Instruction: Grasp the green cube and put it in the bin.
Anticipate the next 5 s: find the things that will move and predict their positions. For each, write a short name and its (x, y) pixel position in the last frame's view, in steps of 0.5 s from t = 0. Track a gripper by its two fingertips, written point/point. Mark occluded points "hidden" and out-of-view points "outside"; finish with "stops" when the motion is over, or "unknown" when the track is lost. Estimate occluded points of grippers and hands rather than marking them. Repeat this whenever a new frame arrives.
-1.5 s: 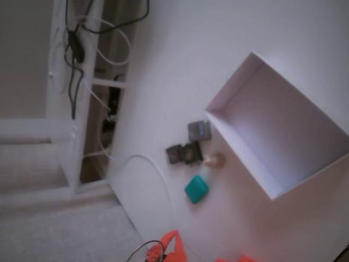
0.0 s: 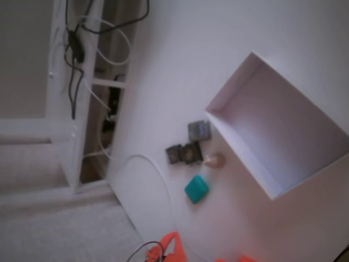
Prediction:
orange robot gripper: (175, 233)/(178, 233) (121, 224)/(149, 230) (67, 216)/(121, 228) (127, 146)/(168, 172) (143, 161)/(179, 193) (158, 177)/(188, 211) (175, 176)/(196, 204) (186, 175)/(202, 199) (189, 174)/(202, 195) (192, 176)/(204, 197) (189, 174)/(200, 195)

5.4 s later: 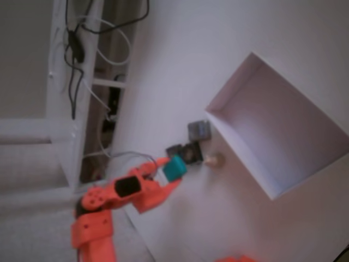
green block: (174, 169) (198, 130) (245, 114) (253, 108) (257, 105) stops
orange robot gripper: (168, 159)/(182, 179) (194, 114)/(204, 143) (235, 87)/(244, 132) (147, 131)/(186, 163) (98, 181)/(154, 197) (107, 239)/(161, 238) (121, 234)/(173, 234) (151, 233)/(178, 232) (175, 233)/(178, 232) stops

